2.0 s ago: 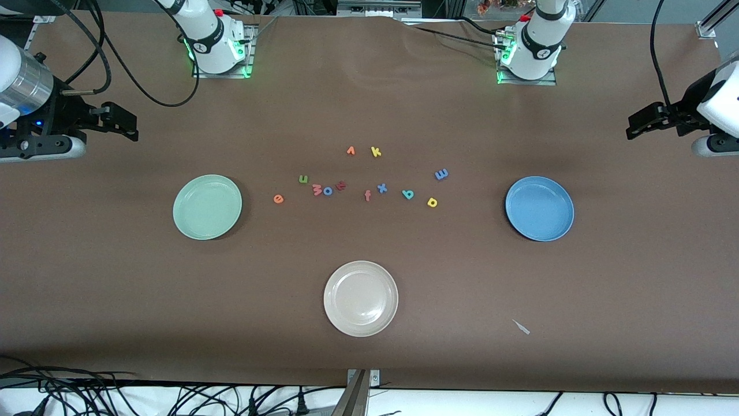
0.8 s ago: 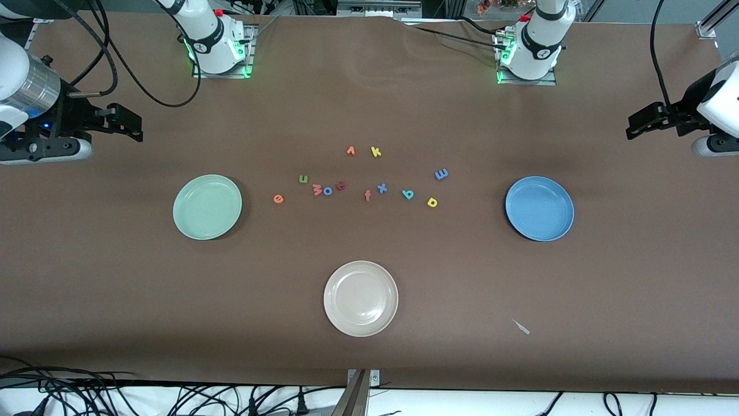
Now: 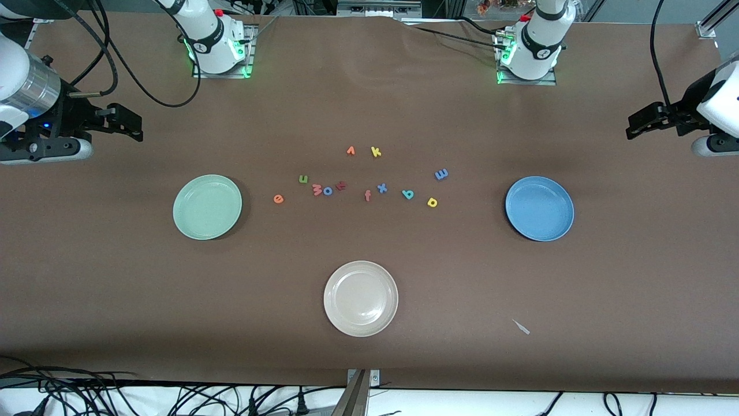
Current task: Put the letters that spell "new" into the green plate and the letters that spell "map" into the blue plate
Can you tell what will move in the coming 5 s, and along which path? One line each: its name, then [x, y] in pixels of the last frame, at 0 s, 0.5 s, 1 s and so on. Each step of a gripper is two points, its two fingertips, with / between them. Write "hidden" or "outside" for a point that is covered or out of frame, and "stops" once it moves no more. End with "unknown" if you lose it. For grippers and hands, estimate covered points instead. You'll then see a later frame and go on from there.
robot's left gripper: [629, 134]/[676, 131] [629, 134]/[676, 131] [629, 134]/[676, 131] [628, 134]/[675, 131] [628, 134]/[675, 131] [628, 134]/[675, 131] [628, 134]/[675, 131] [628, 134]/[675, 131] [627, 135]/[674, 132] [596, 173]/[639, 172] [526, 203]/[563, 205]

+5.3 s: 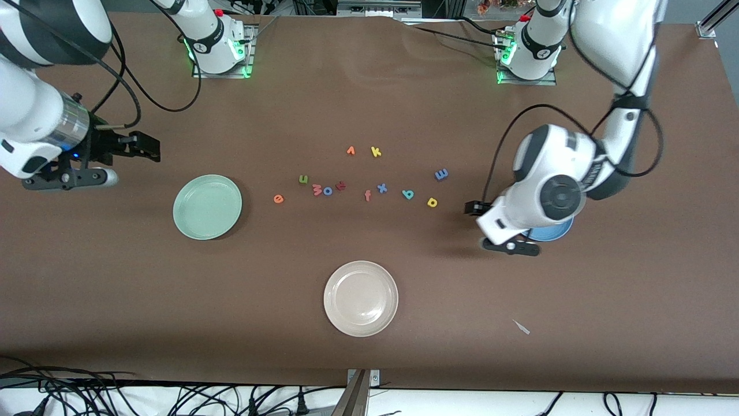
robot's left gripper: [472, 212]/[506, 217] [428, 207]/[457, 213] [425, 199]/[452, 205] [425, 200]/[447, 204] [425, 201]/[440, 204] [427, 202]/[436, 204] [444, 204]/[453, 206] [508, 203]/[518, 206] [541, 195]/[553, 201] [492, 200]/[521, 202] [446, 206]/[473, 195]
robot's right gripper: [114, 161]/[157, 158] [150, 186]/[189, 185] [224, 195]/[257, 198] [259, 185]/[286, 191] [265, 188]/[292, 194] [261, 195]/[288, 200] [265, 199]/[290, 203] [269, 203]/[292, 207] [264, 207]/[283, 211] [263, 203]/[283, 208] [268, 199]/[287, 204]

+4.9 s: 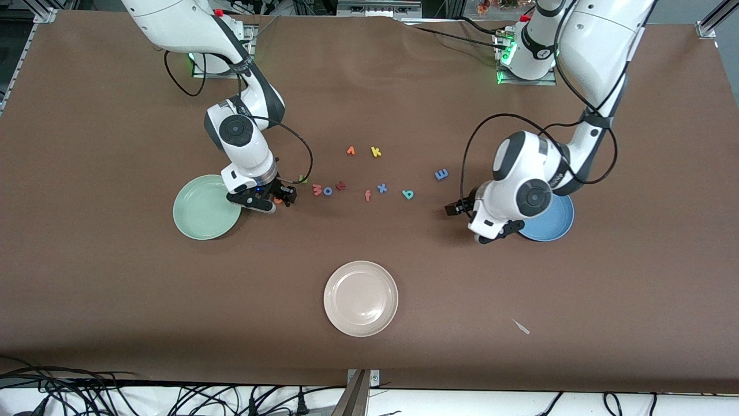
orange letter e: [278, 201] [278, 201] [278, 201] hidden hidden hidden hidden [210, 222] stops
teal letter p: [408, 194] [408, 194] hidden hidden hidden hidden hidden hidden hidden [525, 193] [525, 193]
robot's left gripper: [450, 207]/[477, 196] [407, 203]/[430, 185] [399, 202]/[420, 184] [399, 202]/[416, 186] [403, 199]/[410, 193] [425, 194]/[432, 189] [487, 193]/[497, 191] [529, 194]/[539, 194] [515, 199]/[543, 201] [473, 198]/[501, 192] [439, 182]/[464, 171]
robot's right gripper: [268, 199]/[287, 204] [271, 200]/[286, 204] [275, 202]/[283, 204] [251, 201]/[261, 203] [201, 199]/[211, 200] [206, 196]/[225, 197] [268, 180]/[287, 186] [290, 176]/[309, 181] [296, 173]/[316, 176] stops

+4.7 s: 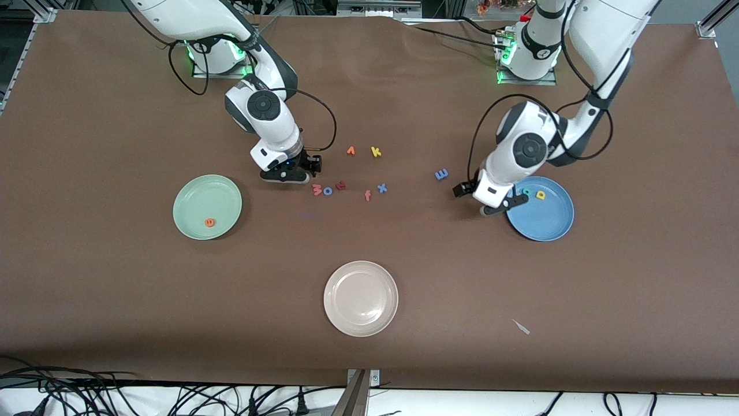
blue letter m: [441, 174] hidden hidden hidden hidden hidden hidden [537, 202] stops
robot's left gripper: [459, 194]/[486, 185] [431, 178]/[456, 166] [427, 176]/[451, 164] [430, 177]/[446, 169] [434, 177]/[445, 172] [462, 182]/[474, 178] [524, 190]/[538, 190] [533, 195]/[558, 197] [584, 197]/[621, 195] [622, 200]/[659, 190] [639, 160]/[682, 151]
robot's right gripper: [293, 174]/[313, 175] [293, 175]/[311, 176] [296, 176]/[309, 177] [296, 179]/[304, 179] [258, 187]/[266, 188] [209, 197]/[219, 196] [235, 187]/[254, 189] [291, 180]/[310, 187] [298, 185]/[312, 198] [310, 182]/[322, 196] [311, 185]/[323, 199]

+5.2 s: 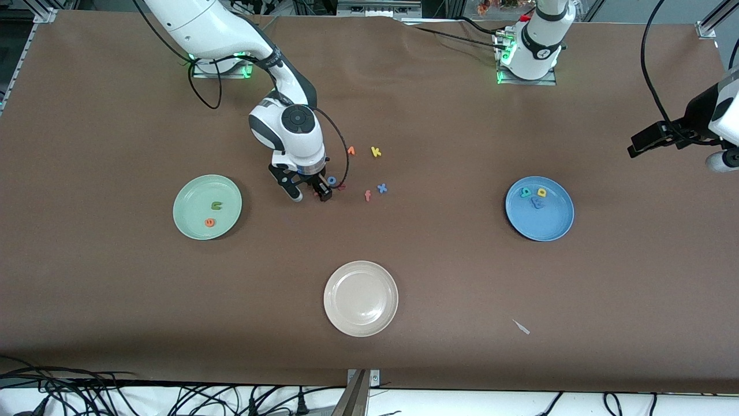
pink letter w: [318, 190] hidden hidden hidden hidden [196, 220] [194, 219] [191, 219] stops
robot's right gripper: [311, 185]/[323, 199] [315, 189]/[322, 198] [313, 191]/[320, 199] [270, 199]/[280, 206] [204, 204]/[217, 206] [175, 207]/[189, 207] [167, 202]/[198, 203] [144, 189]/[182, 190] [112, 170]/[154, 171] [101, 163]/[145, 165] [97, 157]/[141, 159]

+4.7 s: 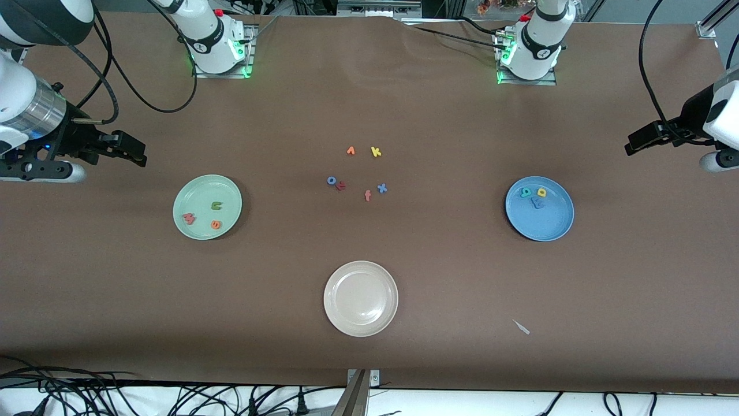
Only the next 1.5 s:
robot's right gripper: [99, 160]/[142, 162] [86, 147]/[131, 149] [71, 138]/[118, 141] [75, 138]/[122, 140]

